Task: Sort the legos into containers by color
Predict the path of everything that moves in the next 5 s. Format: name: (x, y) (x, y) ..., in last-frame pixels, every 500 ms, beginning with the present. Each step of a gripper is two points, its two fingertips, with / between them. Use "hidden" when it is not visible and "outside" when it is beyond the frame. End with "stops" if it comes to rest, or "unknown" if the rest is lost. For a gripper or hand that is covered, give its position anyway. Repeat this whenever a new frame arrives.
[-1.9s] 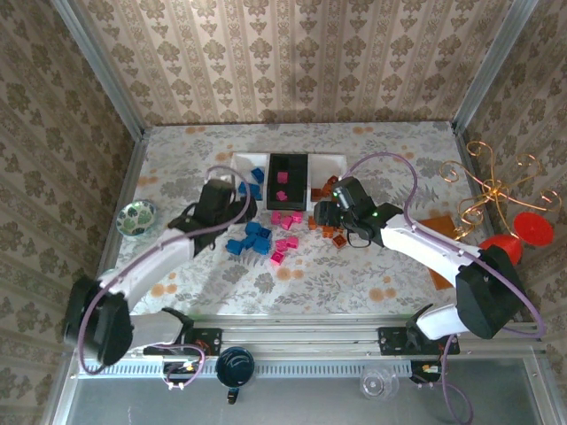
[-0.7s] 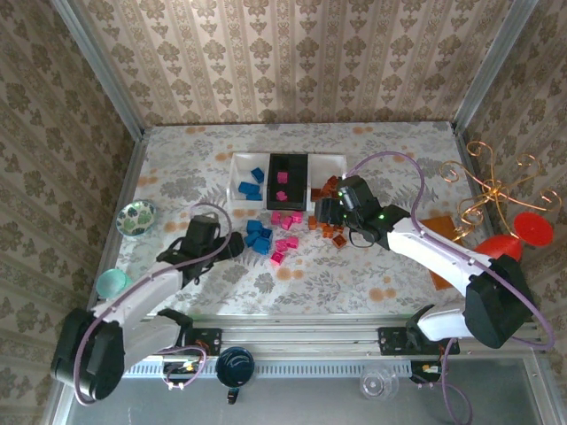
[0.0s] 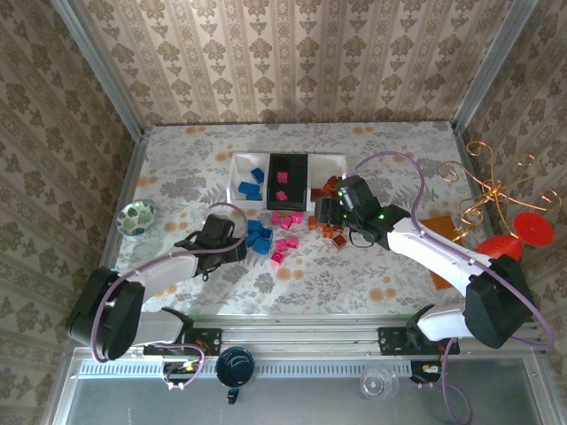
robot's left gripper: (218, 250)/(239, 247) (224, 240)/(236, 239) (239, 183)/(251, 181) (240, 169)/(267, 166) (228, 227)/(257, 226) (222, 234)/(250, 232) (221, 234)/(250, 232) (221, 236)/(250, 234) (224, 239)/(252, 238) (217, 236)/(246, 234) (210, 235)/(239, 232)
robot's right gripper: (320, 208)/(343, 210) (320, 208)/(343, 210) (320, 208)/(343, 210) (299, 240)/(320, 235) (281, 241)/(297, 234) (287, 239)/(295, 235) (290, 244)/(301, 239) (293, 224)/(299, 221) (280, 178)/(298, 175) (274, 226)/(296, 217) (274, 266)/(292, 255)

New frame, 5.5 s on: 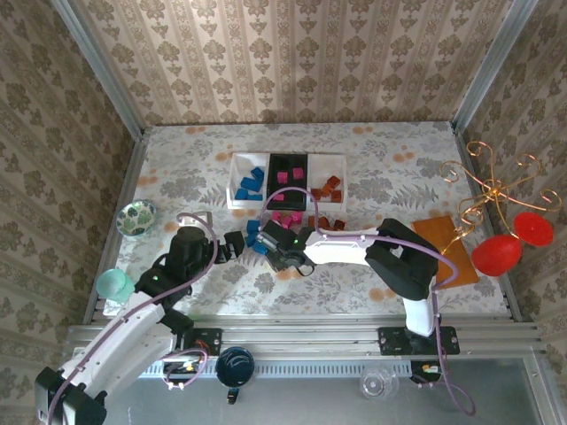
blue lego brick: hidden (265, 234) (265, 234) (265, 234) hidden hidden hidden hidden hidden (256, 170) (256, 170)
robot's left gripper: (208, 238)/(237, 234) (210, 240)/(239, 236) (221, 246)/(248, 244) (242, 245)/(265, 248) (257, 225)/(274, 230) (264, 227)/(272, 230) (262, 219)/(270, 221) (239, 170)/(247, 170) (233, 158)/(258, 157) (245, 210)/(275, 214) (234, 233)/(263, 236)
robot's right gripper: (275, 259)/(285, 253) (279, 225)/(288, 221) (277, 175)/(291, 172) (286, 179)/(308, 175) (298, 192)/(321, 189) (307, 189)/(330, 188) (311, 190)/(335, 189) (315, 193)/(339, 193) (307, 215)/(330, 213) (324, 237)/(345, 236) (333, 242)/(345, 240)

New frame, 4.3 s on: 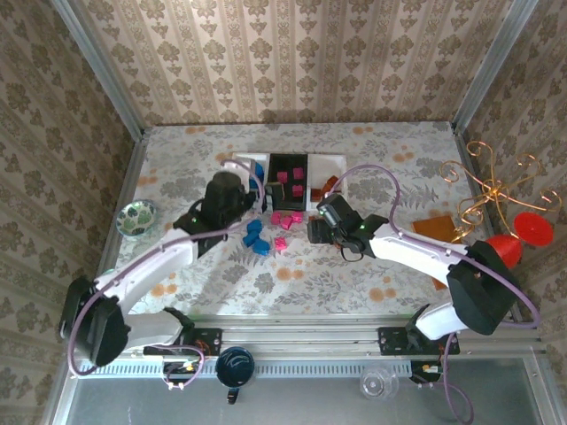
orange lego brick: (339, 241) hidden hidden hidden hidden (324, 177) (324, 177) (324, 177) hidden hidden hidden
orange lego brick: hidden hidden hidden (328, 232) hidden hidden hidden hidden hidden hidden (322, 182)
robot's left gripper: (247, 182)/(277, 185) (236, 230)/(265, 233) (233, 234)/(263, 236) (230, 233)/(260, 235) (226, 235)/(256, 236) (223, 239)/(252, 238) (223, 239)/(252, 238) (223, 239)/(252, 238) (225, 240)/(253, 240) (232, 240)/(259, 241) (245, 250)/(266, 255)
robot's right gripper: (314, 229)/(337, 227) (333, 242)/(350, 241) (329, 250)/(339, 248) (320, 182)/(330, 182) (315, 183)/(337, 182) (317, 239)/(340, 236) (322, 236)/(339, 235) (325, 234)/(334, 234) (317, 194)/(327, 194) (317, 179)/(337, 180) (323, 194)/(344, 196)

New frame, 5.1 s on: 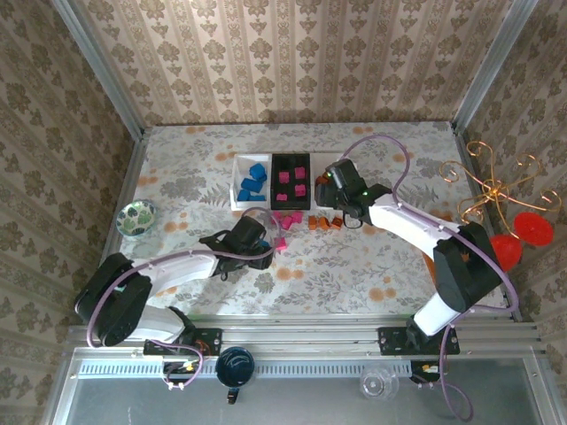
blue lego brick: (261, 248) hidden hidden hidden (260, 190) stops
pink lego brick: (281, 243) (281, 243) (281, 243) (281, 243) (281, 243) hidden hidden hidden (287, 182) stops
robot's left gripper: (246, 249)/(266, 254) (256, 245)/(268, 248) (241, 201)/(254, 202) (241, 172)/(254, 171) (237, 173)/(267, 173) (211, 227)/(242, 225) (211, 230)/(240, 227) (223, 237)/(249, 235) (241, 234)/(264, 234) (251, 234)/(262, 236) (250, 224)/(257, 224)
robot's right gripper: (324, 194)/(345, 195) (325, 191)/(346, 193) (326, 200)/(347, 201) (304, 227)/(326, 225) (276, 241)/(298, 236) (273, 244)/(286, 240) (282, 203)/(291, 201) (279, 176)/(299, 174) (291, 183)/(314, 182) (296, 189)/(318, 189) (301, 198)/(324, 198)

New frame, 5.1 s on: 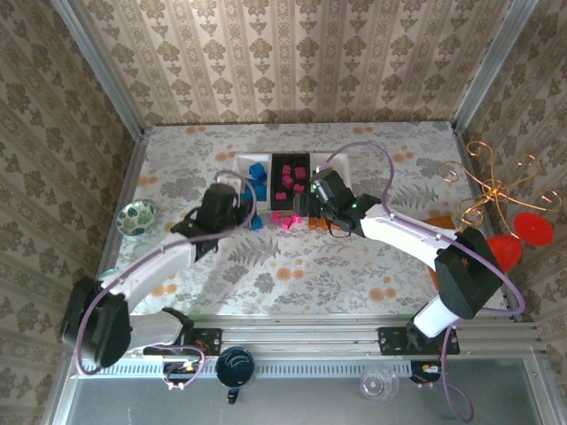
orange lego brick: (324, 223) hidden hidden hidden hidden hidden (326, 243) hidden hidden hidden (330, 186)
robot's left gripper: (245, 206)/(252, 206) (240, 169)/(250, 168) (240, 170)/(266, 169) (235, 213)/(261, 215) (234, 216)/(260, 217) (233, 225)/(259, 226) (231, 230)/(258, 231) stops
robot's right gripper: (300, 202)/(323, 201) (306, 223)/(329, 222) (316, 220)/(334, 220) (315, 216)/(328, 215) (325, 224)/(330, 224) (325, 211)/(331, 211) (315, 238)/(337, 236) (320, 241)/(332, 239) (321, 178)/(332, 178) (325, 193)/(347, 195) (332, 223)/(353, 226)

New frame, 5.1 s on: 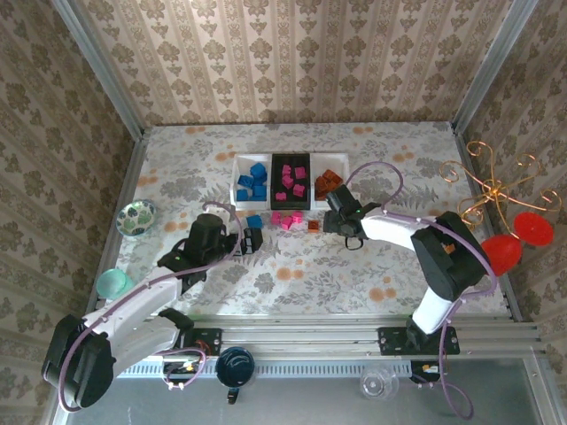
blue lego brick: (254, 222) (254, 222) (254, 222) (254, 222) (254, 222) (254, 222) (254, 222) (254, 222) (254, 217) (252, 204) (250, 191)
orange lego brick: (314, 226) (314, 226) (314, 226) (314, 226) hidden hidden hidden hidden (321, 171) stops
robot's left gripper: (230, 231)/(258, 232) (230, 232)/(257, 232) (231, 231)/(258, 231) (230, 230)/(257, 230) (229, 230)/(257, 229) (229, 230)/(256, 230) (228, 231)/(256, 230) (234, 230)/(260, 229) (243, 220)/(267, 221) (247, 225)/(258, 225) (238, 185)/(250, 184)
robot's right gripper: (332, 223)/(352, 225) (340, 219)/(348, 220) (328, 171)/(336, 173) (323, 188)/(345, 189) (305, 230)/(326, 228) (308, 223)/(318, 223) (317, 187)/(326, 187) (318, 167)/(338, 170) (323, 189)/(344, 191) (325, 194)/(346, 196) (326, 208)/(346, 210)

